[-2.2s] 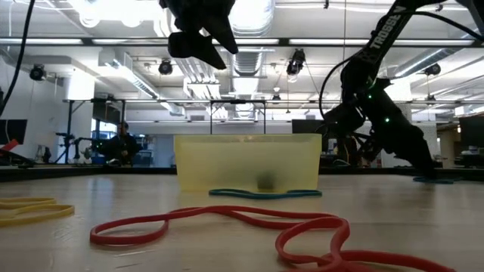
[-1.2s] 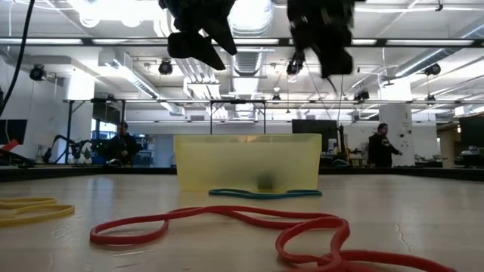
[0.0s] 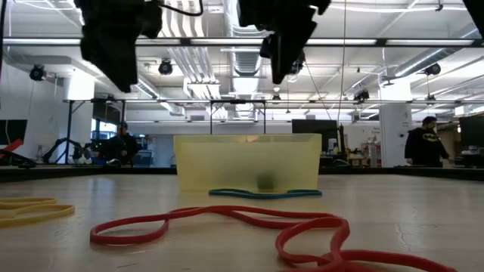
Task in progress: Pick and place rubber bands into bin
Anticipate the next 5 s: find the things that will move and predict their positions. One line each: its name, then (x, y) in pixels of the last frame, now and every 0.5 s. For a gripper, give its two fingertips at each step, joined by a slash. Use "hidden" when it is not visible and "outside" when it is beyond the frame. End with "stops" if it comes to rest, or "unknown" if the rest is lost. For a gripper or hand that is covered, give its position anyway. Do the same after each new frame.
robot's left gripper: (128, 92)/(134, 83) (125, 105)/(131, 96) (139, 109)/(141, 100) (189, 93)/(197, 83) (180, 92)/(185, 80) (155, 93)/(159, 81) (142, 92)/(148, 80) (129, 95)/(138, 83) (128, 97)/(136, 86) (126, 99)/(134, 89) (125, 100)/(134, 90)
robot's right gripper: (284, 78)/(278, 85) (372, 89)/(359, 96) outside/(458, 135) (481, 142)/(462, 142) (415, 137)/(406, 136) (360, 122)/(357, 123) (319, 95)/(321, 99) (302, 89)/(308, 95) (286, 99)/(293, 105) (251, 96)/(257, 101) (258, 106)/(264, 109)

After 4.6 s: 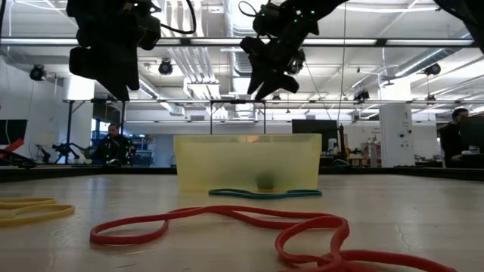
robot's left gripper: (126, 100)/(134, 89) (125, 100)/(135, 90) (129, 97)/(138, 86) (132, 96)/(141, 86) (135, 97)/(145, 87) (141, 96)/(152, 87) (148, 94)/(159, 83) (154, 91)/(165, 79) stops
robot's right gripper: (249, 95)/(255, 100) (259, 106)/(265, 109) (263, 97)/(268, 100) (274, 93)/(279, 97) (276, 95)/(282, 98) (273, 98)/(278, 101) (275, 138)/(281, 140) (284, 169)/(290, 169) (288, 177)/(291, 177) (286, 177)/(288, 177) (272, 163)/(272, 163)

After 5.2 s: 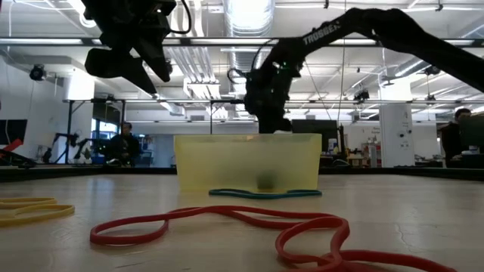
robot's left gripper: (155, 92)/(166, 80) (154, 92)/(166, 81) (157, 91)/(169, 79) (158, 90)/(169, 79) (158, 90)/(169, 79) (158, 90)/(169, 79) (158, 91)/(168, 79) (162, 84)/(171, 70) (166, 75)/(174, 59) (177, 69)/(183, 52) (174, 23)/(174, 0)
robot's right gripper: (262, 144)/(262, 144) (275, 153)/(277, 153) (269, 169)/(279, 170) (274, 176)/(280, 176) (281, 176)/(281, 176) (273, 138)/(273, 138) (261, 68)/(261, 68) (252, 85)/(253, 85) (242, 85)/(251, 90) (253, 120)/(264, 123) (242, 153)/(250, 154)

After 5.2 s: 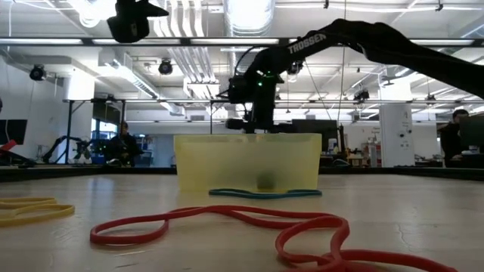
robot's left gripper: (167, 13)/outside (166, 19)/outside (196, 41)/(199, 22) (216, 89)/(222, 78) (229, 128)/(231, 123) (231, 139)/(233, 139) (214, 126)/(217, 122) (191, 81)/(196, 75) (173, 70)/(178, 64) stops
robot's right gripper: (253, 157)/(261, 158) (249, 160)/(265, 162) (258, 155)/(271, 159) (273, 106)/(283, 108) (313, 82)/(322, 86) (326, 86)/(338, 91) (276, 112)/(290, 119) (247, 148)/(261, 152) (256, 173)/(269, 175) (248, 162)/(259, 165) (240, 165)/(250, 170)

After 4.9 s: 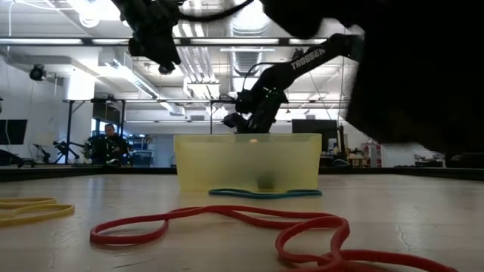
robot's left gripper: (174, 69)/(178, 63) (173, 69)/(178, 63) (173, 69)/(178, 63) (174, 68)/(178, 63) (176, 67)/(180, 62) (176, 67)/(180, 62) (176, 68)/(180, 62) (173, 73)/(178, 68) (176, 73)/(182, 67) (182, 70)/(187, 65) (186, 67)/(191, 61)
robot's right gripper: (237, 160)/(246, 165) (244, 170)/(254, 175) (278, 174)/(289, 175) (285, 158)/(293, 157) (282, 168)/(285, 167) (279, 170)/(281, 171) (282, 176)/(283, 176) (278, 177)/(280, 177) (282, 175)/(282, 175) (259, 118)/(259, 118) (254, 102)/(254, 102)

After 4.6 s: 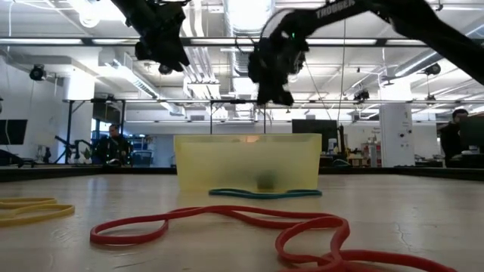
robot's left gripper: (182, 70)/(187, 65) (184, 69)/(189, 63) (180, 75)/(184, 67) (166, 91)/(170, 78) (135, 65)/(132, 41) (19, 98)/outside (14, 188)/outside (39, 197)/(10, 201) (29, 192)/outside (13, 217)/outside (1, 234)/outside
robot's right gripper: (257, 106)/(257, 106) (255, 108)/(255, 109) (259, 113)/(267, 117) (322, 119)/(312, 118) (373, 72)/(370, 75) (382, 101)/(379, 100) (370, 110)/(370, 108) (372, 111)/(371, 109) (376, 112)/(375, 110) stops

